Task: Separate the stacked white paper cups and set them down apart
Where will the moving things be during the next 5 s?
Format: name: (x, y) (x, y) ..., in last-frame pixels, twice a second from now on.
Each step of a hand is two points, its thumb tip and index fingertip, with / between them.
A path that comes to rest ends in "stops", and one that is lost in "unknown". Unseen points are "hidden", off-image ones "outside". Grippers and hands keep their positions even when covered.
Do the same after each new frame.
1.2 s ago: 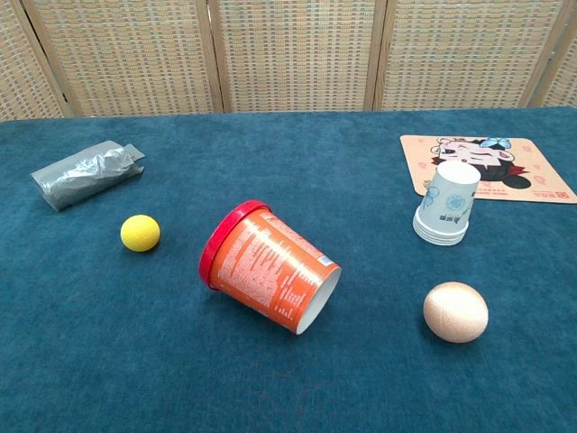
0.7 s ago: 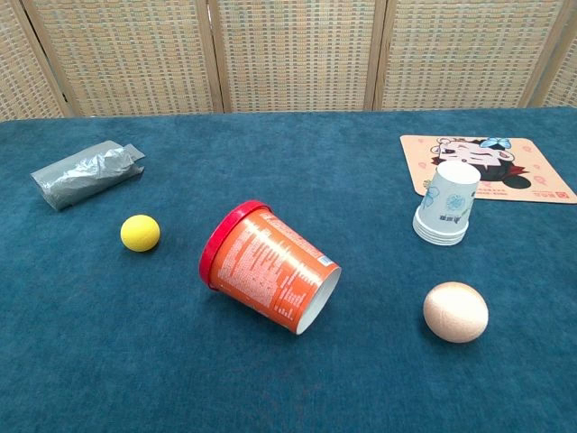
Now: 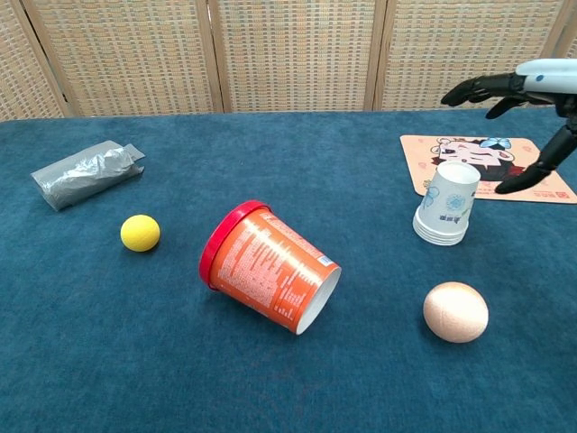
white paper cup: (449, 198) (449, 198) (450, 200) (444, 170) (348, 107) (273, 78) (259, 84) (265, 82) (272, 82) (277, 81) (298, 78)
stack of white paper cups: (446, 206) (446, 206) (447, 207) (440, 178) (339, 113) (260, 81) (244, 87) (251, 86) (259, 85) (263, 83) (230, 84)
left robot hand: outside outside outside outside outside (88, 94)/(106, 1) (170, 81)/(188, 10) (196, 74)/(212, 24) (206, 66)/(222, 32) (213, 58)/(225, 41) (188, 55)/(203, 43)
right robot hand: (498, 189)/(444, 102) (449, 204)/(410, 145) (444, 202)/(432, 176) (439, 169)/(434, 145) (350, 82)/(358, 84) (278, 36)/(297, 58) (262, 40)/(285, 67) (269, 38)/(292, 65) (279, 40)/(299, 66) (285, 41)/(304, 66) (307, 40)/(325, 62)

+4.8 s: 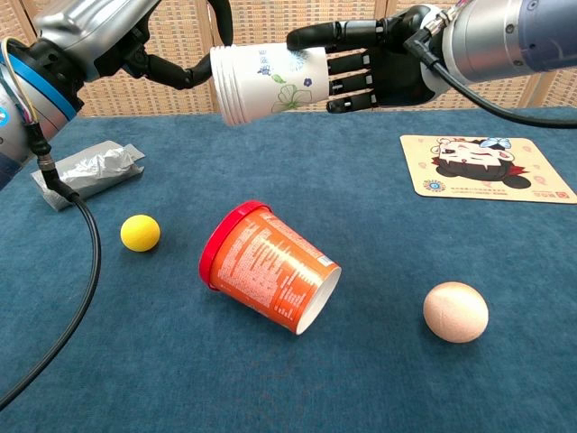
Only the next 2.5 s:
white paper cup: (279, 80) (325, 74) (387, 90) (444, 138) (435, 180) (435, 180)
stack of white paper cups: (266, 82) (176, 88) (94, 94) (102, 157) (183, 196) (185, 196)
left robot hand: (216, 56)/(228, 45) (146, 54)/(164, 40) (82, 56)/(91, 51) (88, 119)/(99, 105) (114, 144)/(142, 94) outside
right robot hand: (288, 41)/(307, 66) (336, 38)/(353, 57) (394, 62)/(407, 67) (454, 130)/(441, 97) (497, 168)/(443, 88) outside

